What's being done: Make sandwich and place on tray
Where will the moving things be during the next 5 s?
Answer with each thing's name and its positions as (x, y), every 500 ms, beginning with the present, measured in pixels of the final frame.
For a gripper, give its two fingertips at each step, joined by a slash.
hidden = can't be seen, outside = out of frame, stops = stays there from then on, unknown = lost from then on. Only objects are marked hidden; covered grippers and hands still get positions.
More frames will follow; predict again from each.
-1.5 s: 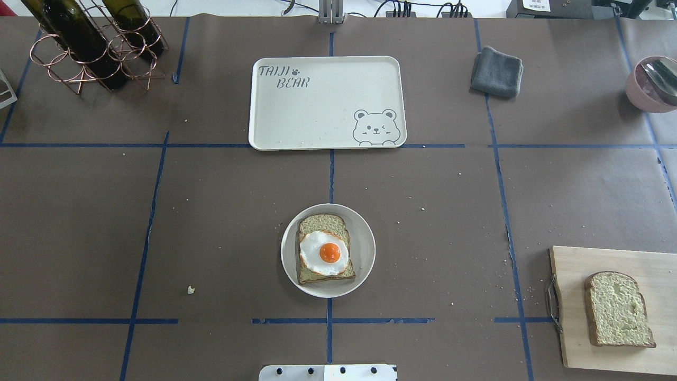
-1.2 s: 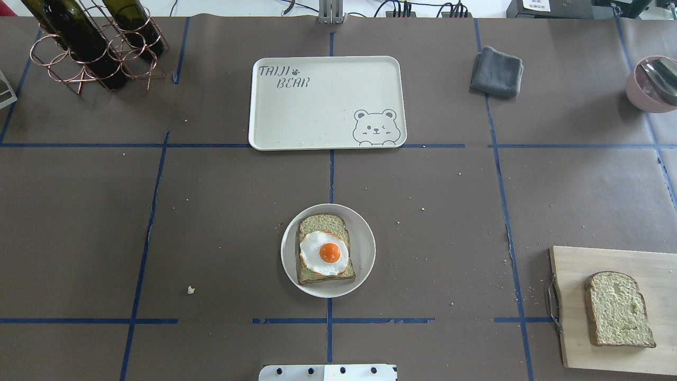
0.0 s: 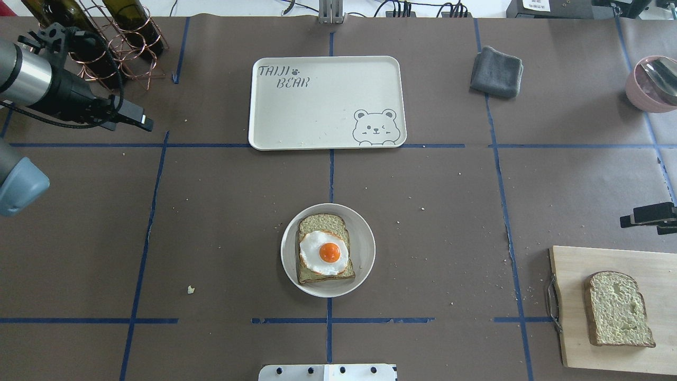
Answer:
plain bread slice: (620, 309) (620, 309) (620, 309) (620, 309) (620, 309) (622, 310) (618, 305) (607, 291) (556, 240) (452, 182) (347, 206)
robot's left gripper: (117, 125)/(151, 126) (161, 144)/(197, 141) (167, 146)/(203, 143) stops
robot's right gripper: (623, 224)/(657, 230) (631, 276)/(666, 280) (633, 304)/(669, 306) (633, 308)/(662, 309) (630, 312)/(657, 313) (637, 315)/(644, 315) (633, 312)/(638, 312) (629, 291)/(632, 291) (583, 240)/(585, 240) (468, 178)/(470, 179) (357, 207)/(360, 208)

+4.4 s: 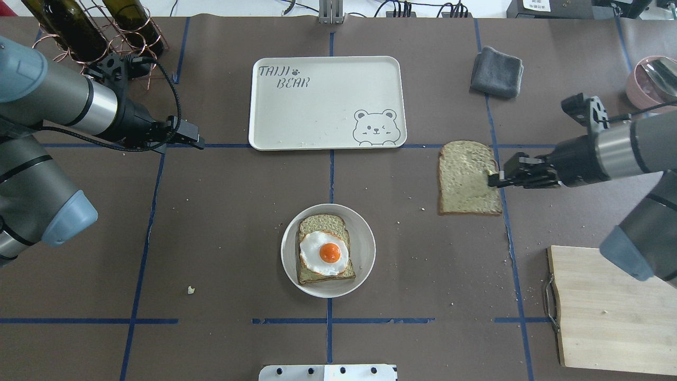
plain bread slice: (469, 178) (364, 202) (320, 219) (321, 227) (325, 234) (325, 237) (325, 238) (325, 238) (325, 238) (327, 238) (334, 237)
robot's left gripper: (166, 147)/(201, 144) (166, 148)/(201, 144) (166, 148)/(201, 144) (166, 148)/(201, 144) (166, 148)/(202, 144) (172, 149)/(208, 146) (210, 169)/(246, 163) (255, 214)/(281, 211) (279, 250)/(296, 249) (284, 253)/(293, 252) (292, 252)/(293, 252)
robot's right gripper: (489, 183)/(491, 184) (367, 201)/(370, 202) (338, 225)/(341, 226) (341, 229)/(344, 230) (347, 237)/(350, 237) (340, 238)/(354, 241) (351, 198)/(387, 210) (409, 159)/(449, 167) (444, 156)/(485, 158) (452, 153)/(493, 155) (456, 152)/(497, 154)

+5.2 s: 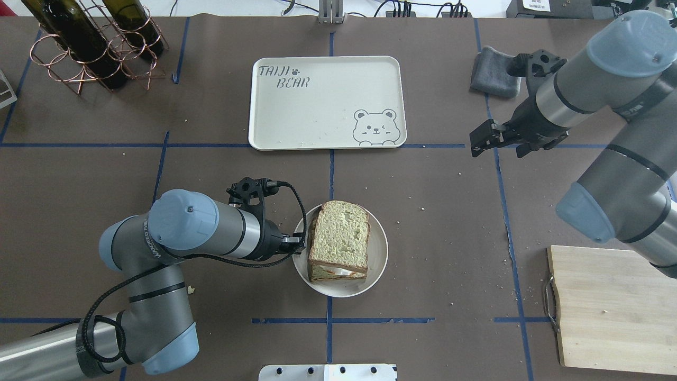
plain bread slice: (340, 236) (342, 194) (347, 122) (331, 86) (325, 81) stops
round white plate: (341, 250) (344, 209) (350, 136) (335, 98) (328, 91) stops
bread slice with egg: (338, 249) (342, 209) (348, 138) (333, 101) (327, 95) stops
fried egg: (337, 251) (341, 211) (348, 137) (334, 98) (328, 92) stops
robot's left gripper: (296, 249)/(298, 249) (299, 216)/(301, 215) (310, 153)/(312, 152) (303, 118)/(305, 116) (301, 114)/(303, 111) (266, 126)/(292, 103) (207, 116)/(244, 103) (108, 83)/(151, 93) (50, 58)/(93, 80) (33, 73)/(74, 93) outside
robot's right gripper: (474, 153)/(515, 153) (553, 152)/(594, 145) (643, 149)/outside (675, 149)/outside outside outside outside outside outside outside outside

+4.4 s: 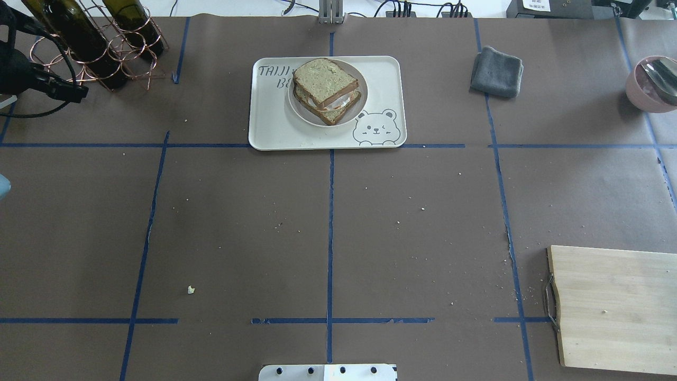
robot's left gripper: (40, 69)/(81, 90) outside outside outside outside outside outside outside outside outside outside

